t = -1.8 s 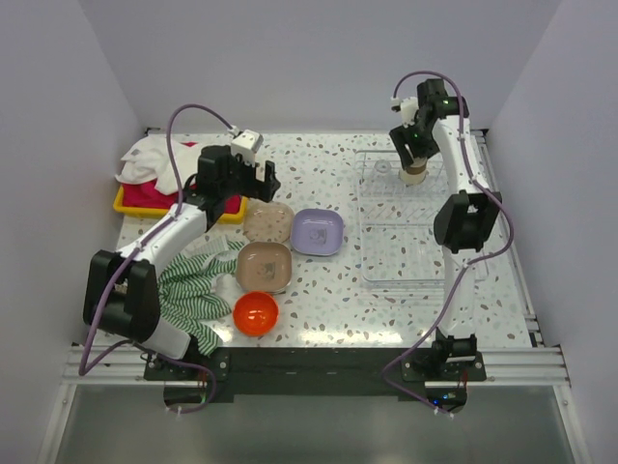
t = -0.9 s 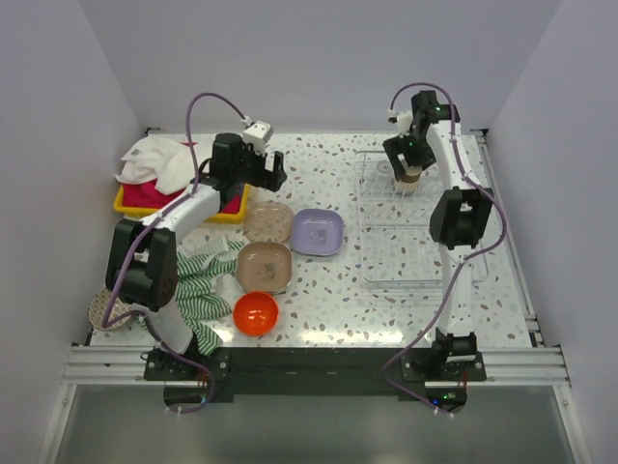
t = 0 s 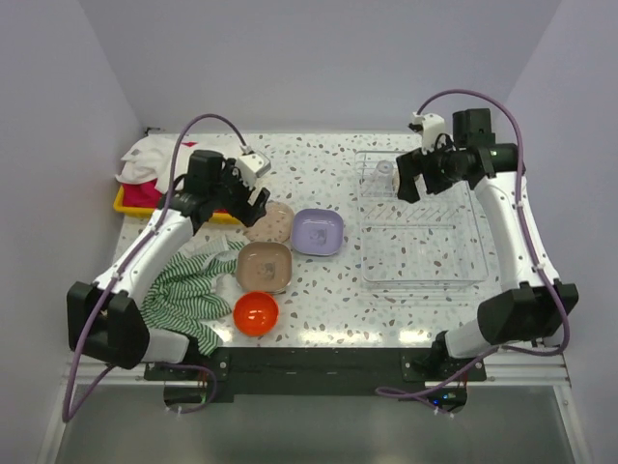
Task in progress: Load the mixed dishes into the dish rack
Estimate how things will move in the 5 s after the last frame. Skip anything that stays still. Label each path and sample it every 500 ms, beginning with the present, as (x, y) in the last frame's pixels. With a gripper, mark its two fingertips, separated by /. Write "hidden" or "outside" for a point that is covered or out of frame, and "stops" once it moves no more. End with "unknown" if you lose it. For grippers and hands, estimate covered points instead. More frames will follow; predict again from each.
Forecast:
patterned ceramic bowl: hidden hidden hidden hidden hidden hidden (389, 193) (434, 220) (440, 237) (435, 244) (416, 248)
robot's left gripper: (244, 193)/(265, 213) (130, 256)/(153, 265) (121, 306)/(136, 311) (131, 315)/(134, 317) (123, 229)/(123, 229) (299, 163)/(299, 163) (390, 203)/(390, 203) (429, 228)/(430, 228) (447, 235)/(448, 235) (438, 244)/(438, 244) (395, 224)/(408, 223)
robot's right gripper: (398, 195)/(426, 181) (366, 209)/(390, 195) (361, 199)/(384, 185) (362, 198)/(386, 185) (367, 196)/(394, 182) (462, 190)/(498, 200) (485, 207)/(523, 220) (487, 218)/(526, 229) (484, 227)/(524, 238) (479, 231)/(518, 242) (470, 226)/(506, 239)

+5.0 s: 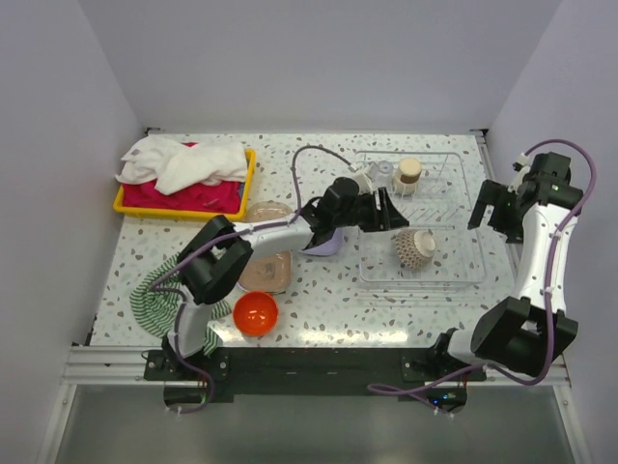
orange bowl: (256, 313) (256, 313) (256, 313) (256, 313) (256, 313) (252, 304) (307, 239) (366, 213) (375, 232) (376, 241) (382, 249)
robot's left gripper: (395, 224)/(408, 224) (320, 173)/(338, 182) (211, 206)/(231, 211) (184, 205)/(206, 207) (172, 201)/(195, 202) (173, 199)/(195, 199) (194, 146)/(216, 158) (248, 147)/(264, 162) (261, 151)/(277, 169) (271, 160)/(285, 179) (282, 167)/(295, 186)
robot's right gripper: (470, 226)/(506, 239) (437, 213)/(463, 220) (333, 249)/(342, 225) (287, 327)/(273, 300) (272, 336)/(259, 320) (266, 327)/(266, 327) (297, 219)/(297, 218) (359, 224)/(359, 224) (370, 225)/(371, 225) (375, 230)/(375, 231) (387, 237)/(388, 242)

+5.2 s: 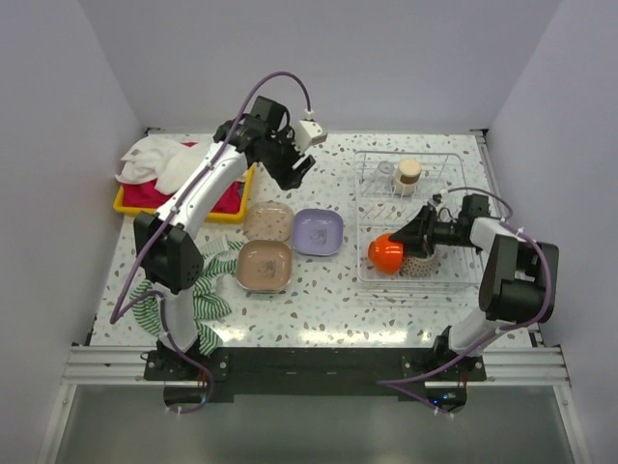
patterned ceramic bowl: (418, 256) (421, 257) (421, 257) (421, 257) (421, 257) (421, 256) (421, 255) (421, 252) (422, 251) (424, 252) (433, 255)
orange bowl: (385, 253) (395, 256) stops
robot's right gripper: (390, 237)/(392, 246) (404, 233)/(415, 240) (415, 237)/(429, 240) (412, 234)/(427, 234) (426, 242)/(436, 224) (424, 255)/(425, 232) (424, 259)/(424, 235) (425, 252)/(425, 228) (420, 250)/(420, 226) (425, 250)/(425, 233) (435, 252)/(435, 236)

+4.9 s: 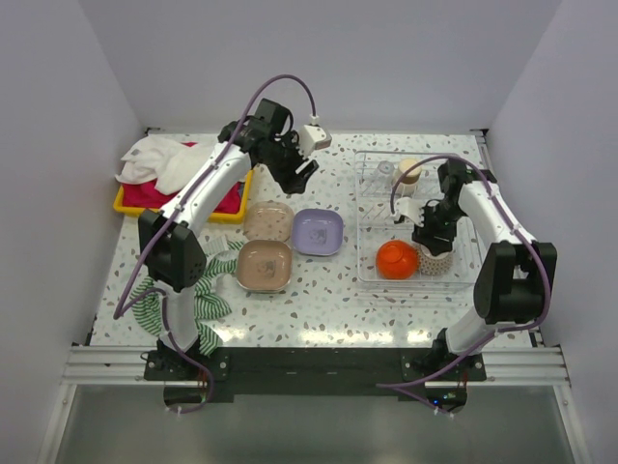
purple square plate: (317, 232) (317, 232) (317, 232) (317, 232) (317, 232) (317, 232) (317, 232) (318, 225) (333, 184) (381, 173) (407, 167)
robot's left gripper: (293, 172)/(304, 191) (292, 184)/(303, 202) (279, 199)/(291, 215) (244, 177)/(258, 191) (311, 235)/(311, 251) (317, 241)/(317, 253) (320, 244)/(320, 256) (319, 252)/(319, 252) (347, 198)/(347, 198) (412, 173)/(413, 174) (406, 165)/(406, 165)
robot's right gripper: (434, 253)/(434, 236) (439, 253)/(441, 232) (379, 222)/(386, 195) (336, 213)/(349, 194) (410, 179)/(436, 169) (423, 206)/(452, 197) (422, 206)/(450, 197) (427, 202)/(455, 192) (458, 195)/(490, 194) (469, 208)/(497, 208) (465, 226)/(486, 224)

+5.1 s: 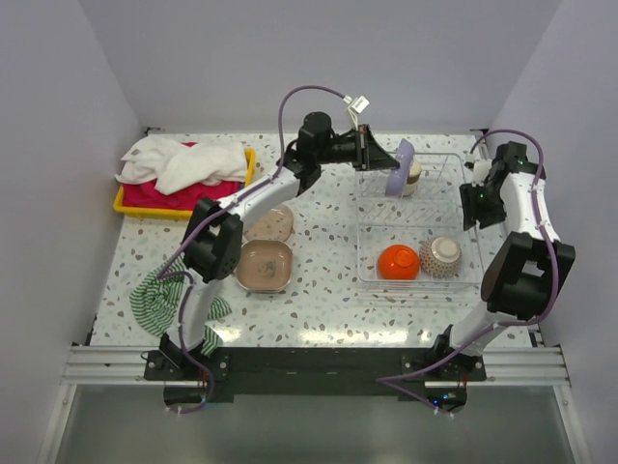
cream cup with brown band: (408, 177) (391, 178) (373, 179) stops
patterned ceramic bowl: (439, 256) (426, 256) (414, 257) stops
orange bowl: (398, 263) (385, 264) (375, 269) stops
purple square plate: (400, 168) (391, 145) (378, 136) (405, 185) (421, 186) (416, 185) (413, 186) (414, 187) (417, 182) (417, 182) (414, 189)
white wire dish rack: (417, 220) (400, 220) (385, 223) stops
clear drinking glass: (383, 173) (369, 175) (353, 178) hidden (351, 179) (351, 179) (351, 179) (351, 179) (351, 179) (351, 179) hidden
robot's left gripper: (398, 164)/(399, 164) (390, 139)/(390, 139) (377, 131)/(377, 131) (408, 176)/(408, 176) (420, 174)/(420, 174) (416, 170)/(416, 170) (410, 172)/(410, 172) (412, 172)/(412, 172) (414, 168)/(414, 168) (415, 168)/(415, 168) (411, 176)/(411, 175)
robot's right gripper: (465, 228)/(479, 227) (465, 228)/(465, 228) (432, 230)/(444, 227) (455, 208)/(476, 208) (460, 217)/(483, 218) (465, 220)/(488, 221) stops

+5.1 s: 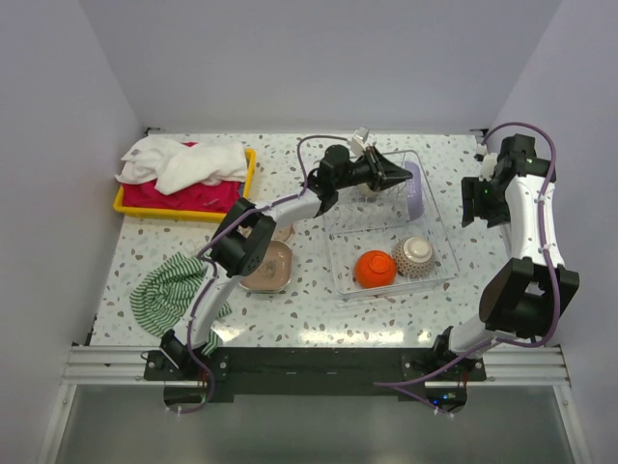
robot's left gripper: (411, 176)/(411, 175) (400, 190)/(407, 181) (376, 181)/(395, 172) (339, 166)/(339, 166) (282, 210)/(286, 227) (263, 270)/(262, 289) (268, 277)/(266, 289) (271, 272)/(269, 284) (269, 284)/(267, 293) (270, 287)/(270, 290) (267, 284)/(267, 286)
robot's right gripper: (464, 225)/(487, 225) (461, 225)/(485, 226) (455, 218)/(478, 220) (451, 197)/(460, 199) (408, 189)/(426, 187) (397, 191)/(414, 188) (398, 202)/(415, 197) (397, 208)/(414, 203) stops

